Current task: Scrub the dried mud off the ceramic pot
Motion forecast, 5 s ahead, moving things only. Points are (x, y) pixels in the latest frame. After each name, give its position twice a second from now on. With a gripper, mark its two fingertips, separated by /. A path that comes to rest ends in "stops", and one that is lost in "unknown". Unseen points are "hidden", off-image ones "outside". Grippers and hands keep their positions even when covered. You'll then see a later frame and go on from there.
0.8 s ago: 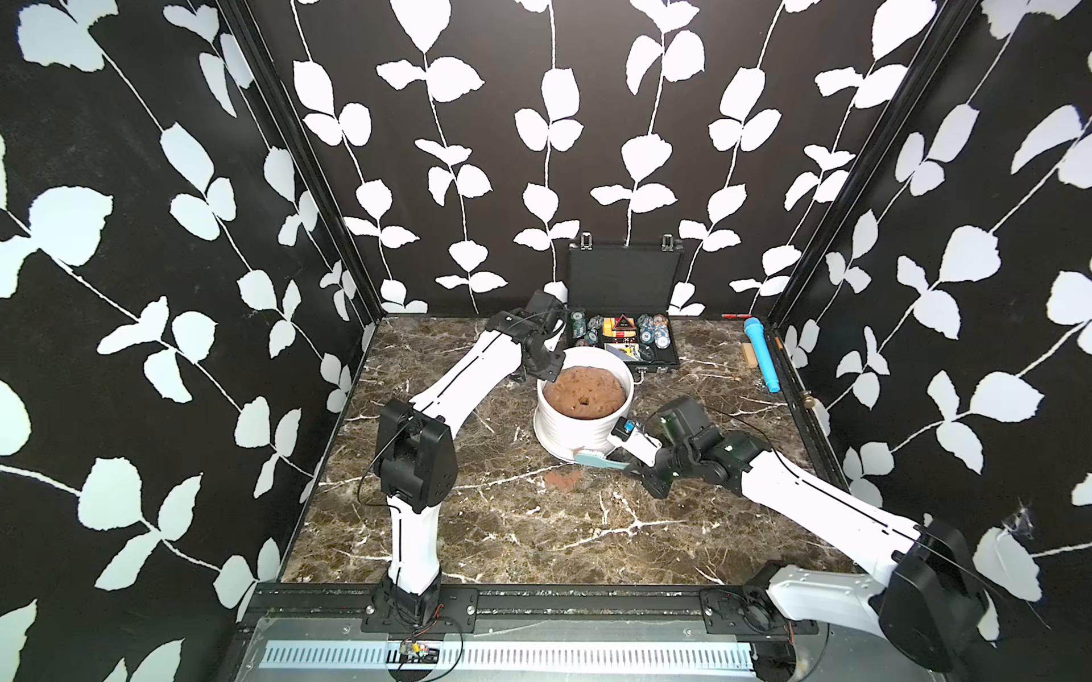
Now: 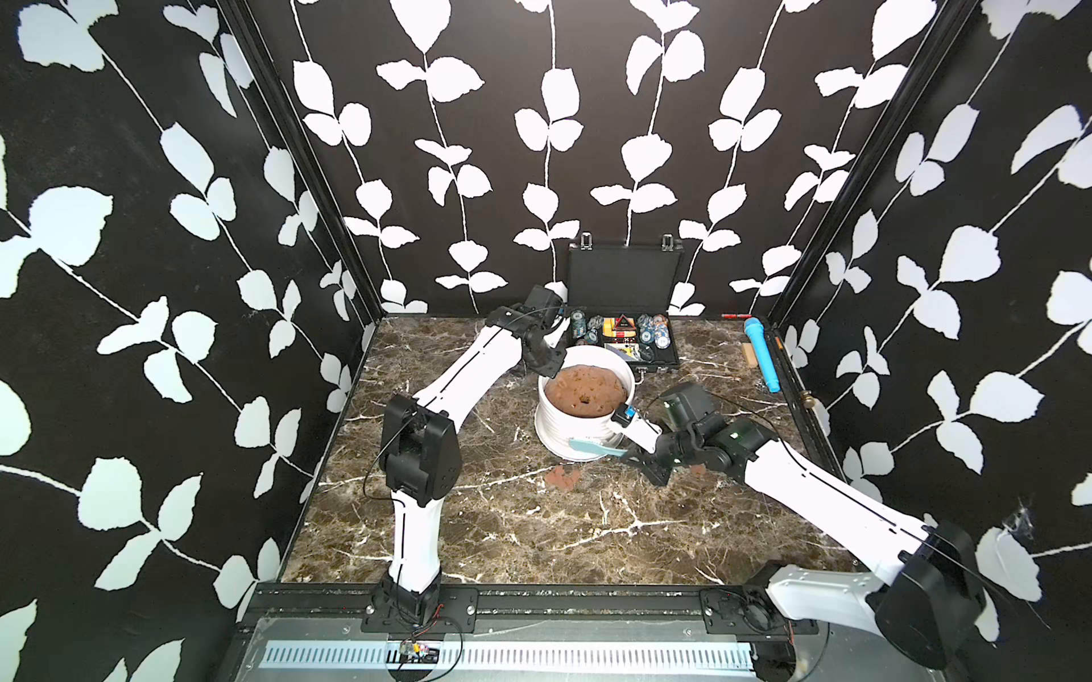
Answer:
light blue scrub brush: (604, 450) (604, 447) (601, 452) (601, 448) (610, 437) (611, 438) (604, 448) (595, 459) (592, 457) (599, 472) (608, 457)
robot's left gripper: (550, 366)/(553, 367) (550, 361)/(553, 363) (543, 357)/(552, 363) (517, 343)/(547, 348) (522, 399)/(553, 394) (543, 405)/(556, 402) (538, 394)/(544, 394) (537, 384)/(542, 385) (542, 381)/(546, 381) (541, 376)/(545, 377) (543, 370)/(546, 371)
robot's right gripper: (621, 459)/(622, 458) (621, 455)/(622, 454) (620, 464)/(620, 463) (622, 460)/(622, 459) (633, 450)/(634, 449) (634, 451)/(634, 451) (628, 462)/(628, 461) (614, 469)/(614, 468) (612, 467)/(612, 466) (617, 486)/(617, 485) (630, 466)/(630, 465)

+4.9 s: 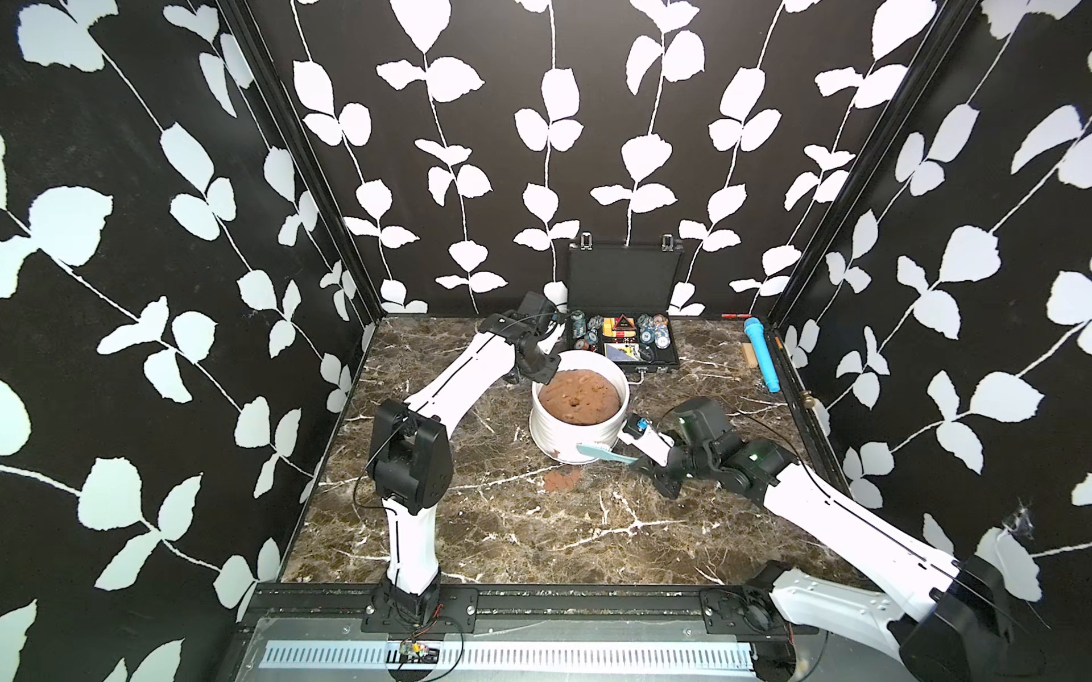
light blue scrub brush: (609, 455) (603, 461) (591, 473) (582, 462) (572, 455) (551, 460) (587, 459) (642, 443) (676, 439) (658, 448) (648, 454)
robot's left gripper: (541, 371)/(544, 372) (546, 369)/(548, 370) (546, 368)/(549, 370) (546, 369)/(549, 370) (547, 369)/(550, 370) (547, 369)/(550, 370) (547, 375)/(554, 377) (532, 357)/(549, 361) (492, 356)/(528, 359) (487, 403)/(522, 404) (490, 406)/(525, 407)
robot's right gripper: (630, 467)/(631, 466) (624, 468)/(624, 467) (611, 489)/(612, 488) (595, 472)/(596, 471) (584, 466)/(584, 465) (563, 471)/(564, 470) (605, 472)/(605, 471) (644, 472)/(644, 471) (686, 453)/(687, 453) (663, 459)/(664, 459) (646, 471)/(656, 470)

